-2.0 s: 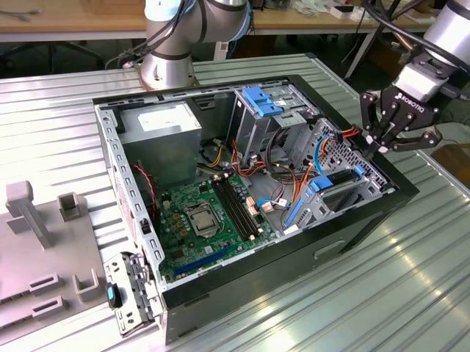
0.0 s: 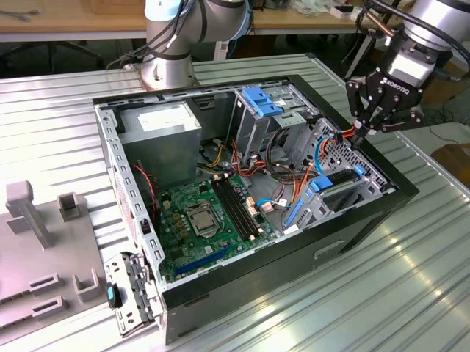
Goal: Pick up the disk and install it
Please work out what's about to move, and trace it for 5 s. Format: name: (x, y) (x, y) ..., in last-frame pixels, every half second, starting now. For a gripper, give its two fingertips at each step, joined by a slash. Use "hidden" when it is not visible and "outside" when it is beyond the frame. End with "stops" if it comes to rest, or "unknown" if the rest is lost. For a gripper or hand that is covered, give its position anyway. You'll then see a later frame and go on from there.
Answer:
gripper: (359, 137)/(359, 137) (355, 132)/(356, 132) (355, 131)/(355, 132) (355, 131)/(355, 132) (355, 131)/(355, 131) (352, 127)/(352, 127) (352, 127)/(352, 127) (352, 123)/(352, 123) (353, 122)/(354, 122) (348, 121)/(360, 123) (348, 121)/(361, 122)

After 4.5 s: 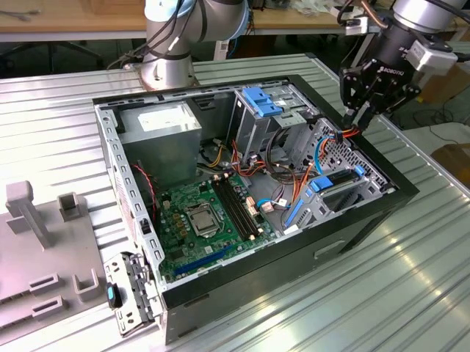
gripper: (348, 121)/(360, 123) (348, 121)/(361, 122) (349, 122)/(361, 121) (353, 121)/(364, 120) (353, 122)/(364, 120) (354, 123)/(364, 121) (353, 124)/(363, 122) (353, 125)/(364, 123) (354, 125)/(364, 124) (357, 126)/(359, 125) (360, 120)/(363, 120)

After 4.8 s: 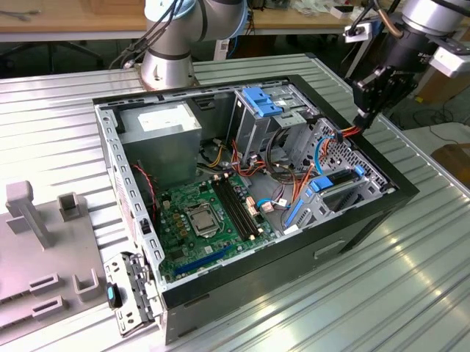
black SATA power connector with coloured wires: (360, 128) (361, 126) (361, 125) (361, 125) (361, 125) (361, 125) (360, 125) (359, 125) (358, 127) (360, 134) (363, 137)
gripper: (359, 123)/(362, 122) (361, 119)/(364, 119) (361, 119)/(364, 119) (361, 119)/(364, 119) (361, 119)/(364, 119) (361, 119)/(364, 119) (361, 119)/(364, 119) (360, 119)/(363, 120) (357, 120)/(360, 121) (359, 128)/(363, 129) (364, 133)/(368, 134)

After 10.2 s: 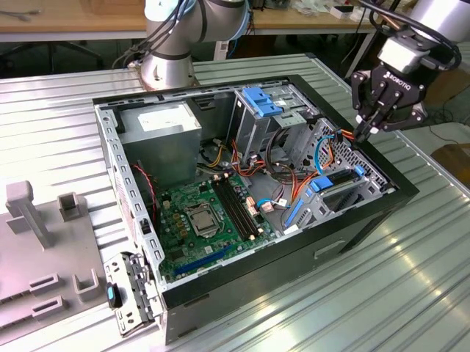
black SATA power connector with coloured wires: (357, 139) (355, 140) (353, 141) (351, 142) (349, 143) (347, 144) (348, 147) (350, 153) (352, 159) (351, 162) (350, 164)
gripper: (360, 133)/(363, 135) (359, 133)/(362, 136) (358, 134)/(361, 136) (358, 135)/(360, 137) (355, 136)/(357, 138) (352, 138)/(354, 141) (353, 142)/(355, 144) (352, 145)/(355, 147) (357, 152)/(359, 155) (355, 154)/(358, 157) (353, 157)/(356, 159)

